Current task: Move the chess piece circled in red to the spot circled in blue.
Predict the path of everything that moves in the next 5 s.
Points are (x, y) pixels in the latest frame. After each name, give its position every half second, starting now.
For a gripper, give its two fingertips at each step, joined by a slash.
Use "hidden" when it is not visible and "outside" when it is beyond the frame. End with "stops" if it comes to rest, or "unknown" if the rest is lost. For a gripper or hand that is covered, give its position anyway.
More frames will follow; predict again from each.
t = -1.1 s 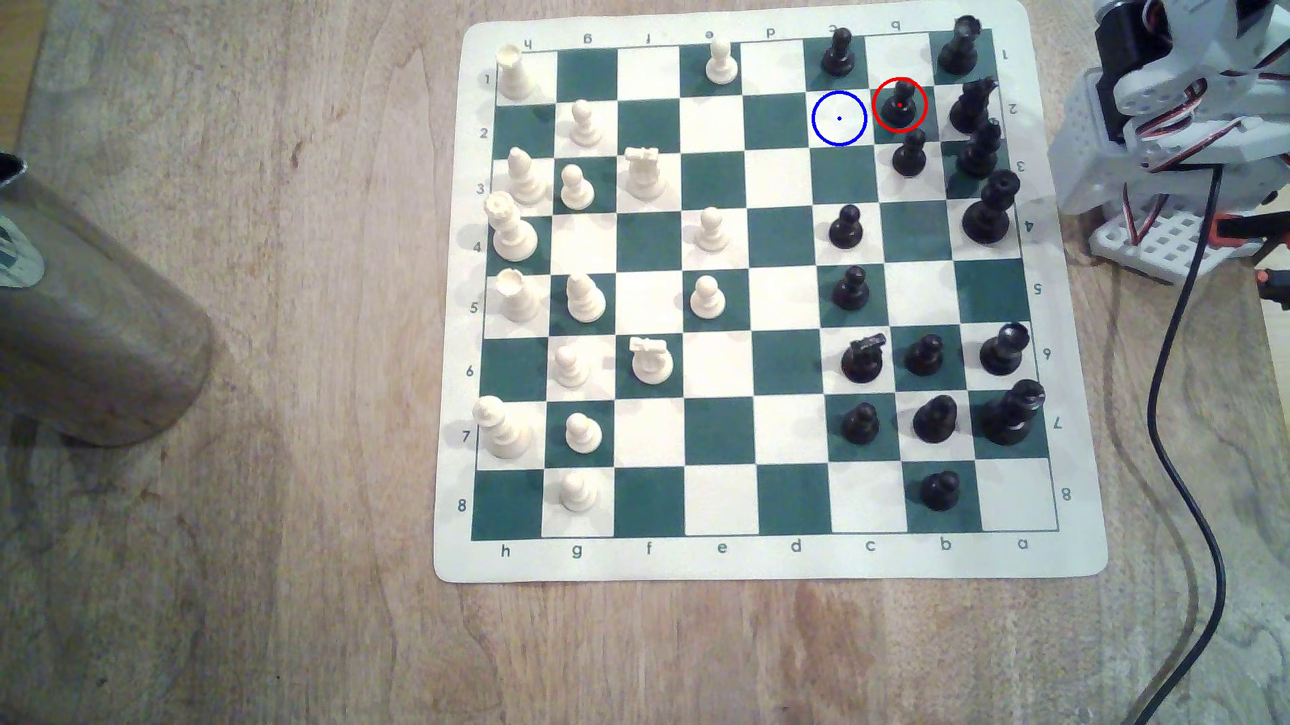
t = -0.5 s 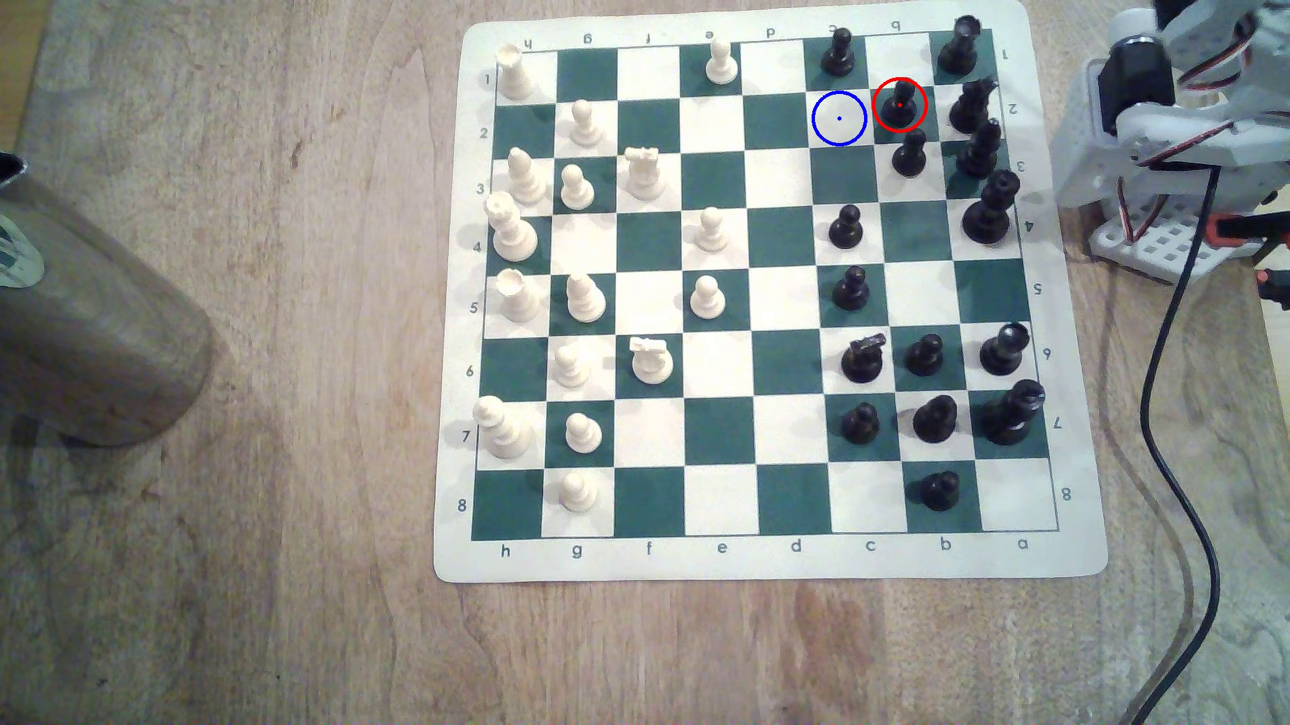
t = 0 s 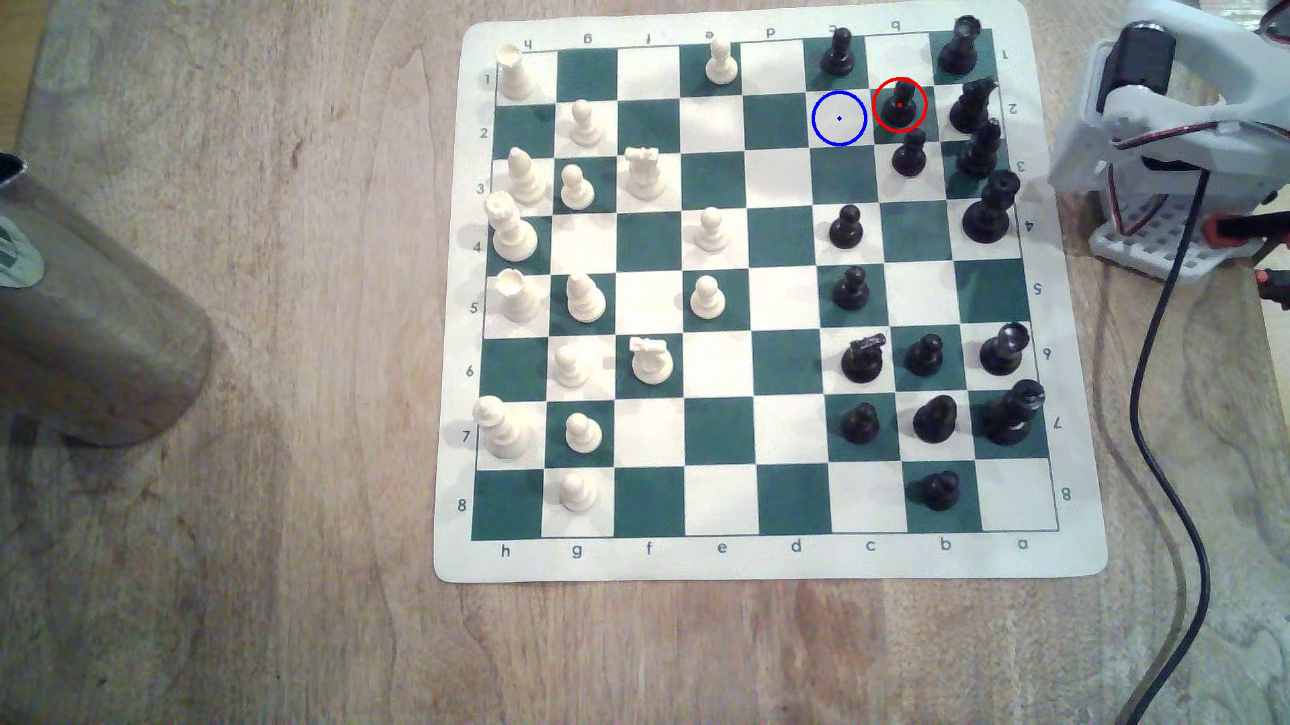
black pawn: (901, 105) (901, 105) (901, 105) (901, 105) (901, 105) (901, 105) (901, 105) (901, 105) (902, 104) (904, 90) (907, 77)
gripper: outside outside outside outside/(918, 12) (926, 32)/(897, 75) (913, 57)/(887, 96) (901, 69)/(877, 105) (894, 86)/(876, 115) (886, 84)/(875, 102) (883, 82)/(877, 91) (898, 80)/(893, 88)

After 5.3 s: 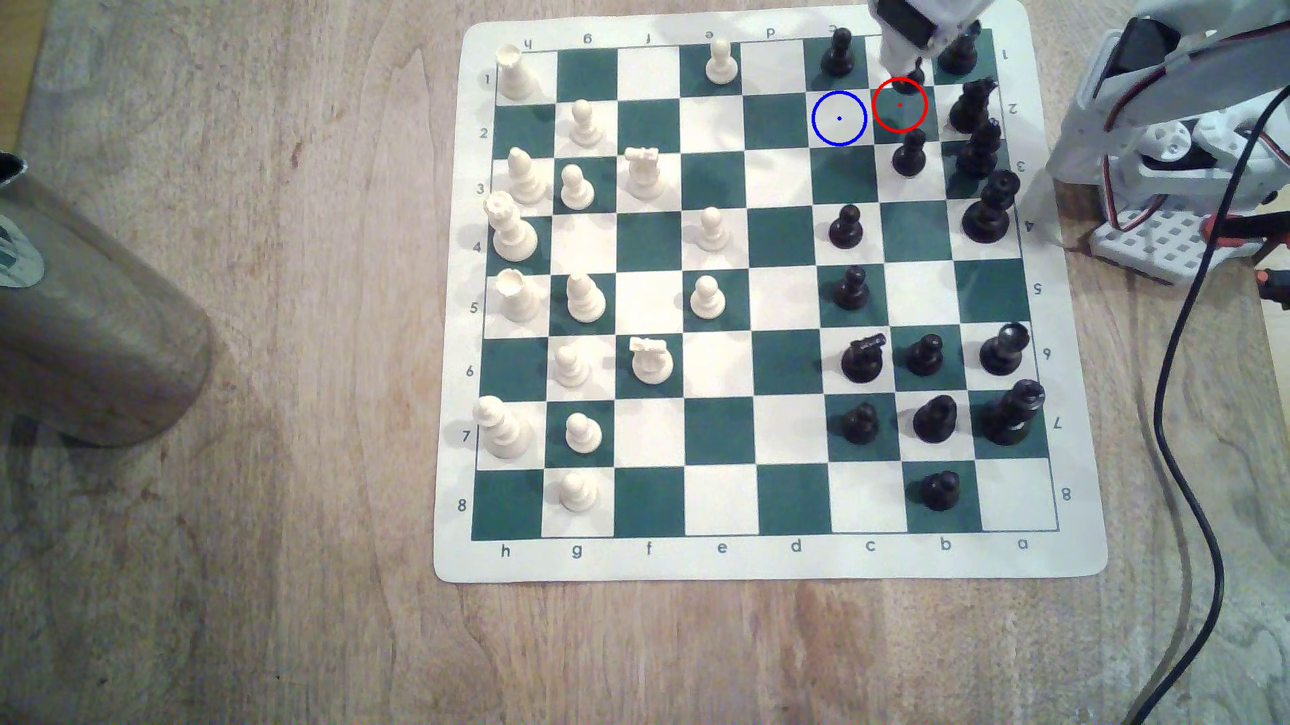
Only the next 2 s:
black pawn: (909, 68) (857, 66) (851, 80) (846, 93) (841, 107)
gripper: (896, 47)/(891, 56) (844, 48)/(839, 56) (824, 90)/(820, 99) stops

